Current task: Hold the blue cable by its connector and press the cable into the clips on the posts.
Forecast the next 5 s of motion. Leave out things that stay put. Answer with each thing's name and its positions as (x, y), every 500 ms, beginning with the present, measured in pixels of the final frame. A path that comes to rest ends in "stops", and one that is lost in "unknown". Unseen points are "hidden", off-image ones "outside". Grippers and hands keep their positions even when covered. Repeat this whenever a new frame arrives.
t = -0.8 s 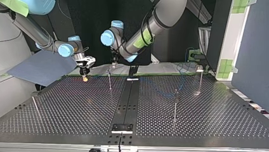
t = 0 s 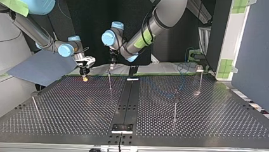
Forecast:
blue cable: (154, 86) (154, 86) (154, 86) (154, 86) (154, 86) (154, 86) (154, 86) (154, 86) (152, 86) (149, 86) (146, 87)
robot's left gripper: (113, 67) (113, 67) (113, 66) (110, 65) (113, 66) (116, 63) (122, 58) (129, 51) (136, 43) (142, 34) (147, 29)
robot's right gripper: (87, 77) (87, 77) (87, 77) (87, 77) (87, 77) (87, 77) (87, 77) (87, 77) (85, 77) (79, 82) (71, 86)

